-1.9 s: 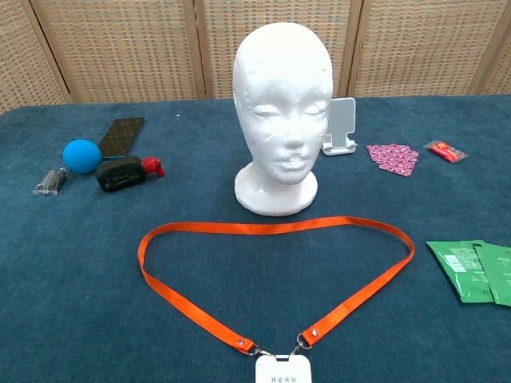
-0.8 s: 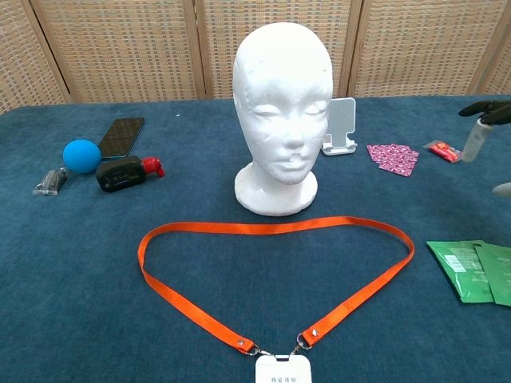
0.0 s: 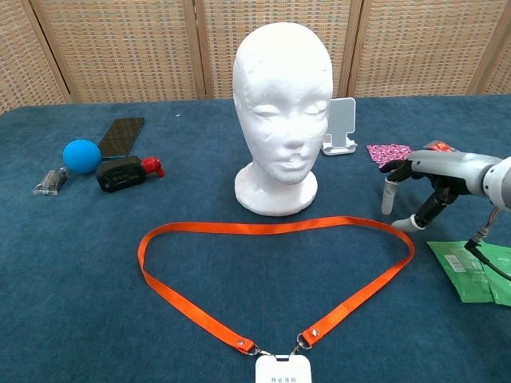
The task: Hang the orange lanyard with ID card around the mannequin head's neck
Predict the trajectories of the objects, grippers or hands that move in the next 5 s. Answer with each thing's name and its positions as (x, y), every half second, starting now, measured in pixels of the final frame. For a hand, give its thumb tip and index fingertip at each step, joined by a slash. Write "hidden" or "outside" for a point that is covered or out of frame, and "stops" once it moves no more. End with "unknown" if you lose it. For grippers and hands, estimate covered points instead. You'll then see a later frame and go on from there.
orange lanyard with ID card: (277, 295) (277, 295) (276, 296) (276, 295) (278, 294) (279, 295) (279, 297) (279, 298) (279, 297) (284, 286) (283, 259)
left robot hand: outside outside outside outside (90, 203)/(119, 154) (147, 218)/(161, 203) (169, 231)/(179, 219) (178, 232)/(185, 226) (180, 226)/(183, 223) (183, 191)/(188, 186) (173, 133)/(179, 130)
right robot hand: (394, 225)/(386, 213) (386, 232)/(381, 223) (388, 227)/(385, 230) (387, 222)/(384, 231) (387, 220)/(384, 229) (390, 222)/(386, 232) (390, 226)/(386, 235) (390, 229)/(387, 239) (392, 229)/(389, 238) (390, 218)/(385, 227) (391, 176)/(383, 185)

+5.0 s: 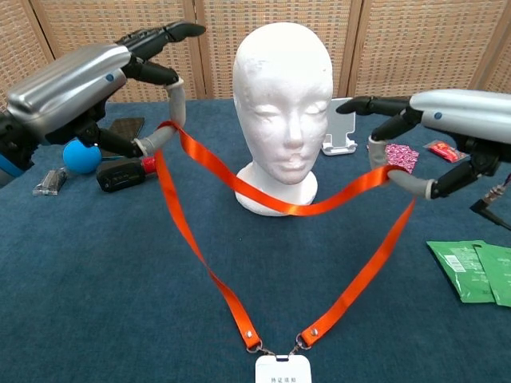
orange lanyard with ID card: (283, 257) (280, 217) (271, 136) (269, 127) (264, 127) (270, 161) (279, 201) stops
left robot hand: (172, 129)/(178, 126) (162, 57)/(167, 53) (154, 13)/(159, 8) (158, 13)/(161, 3) (160, 28)/(164, 4) (156, 41)/(161, 2) (110, 53)/(113, 0) (63, 58)/(64, 0) outside outside outside
right robot hand: (391, 173)/(382, 182) (383, 72)/(372, 87) (367, 4)/(357, 16) (359, 0)/(350, 0) (353, 0)/(346, 0) (346, 10)/(340, 0) (399, 12)/(391, 0) (465, 0)/(455, 0) (508, 152)/(502, 104) (467, 219)/(415, 199) (402, 245)/(361, 228)

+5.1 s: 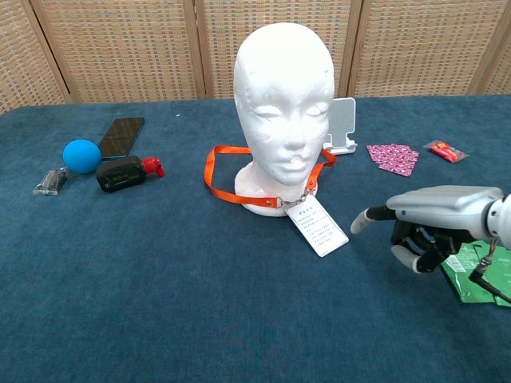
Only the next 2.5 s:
orange lanyard with ID card: (279, 201) (281, 199) (279, 209) (280, 212) (290, 246) (299, 270)
right robot hand: (394, 249)/(354, 231) (386, 271)/(346, 250) (361, 258)/(320, 239) (354, 276)/(318, 263) (367, 329)/(320, 318) (378, 348)/(326, 347)

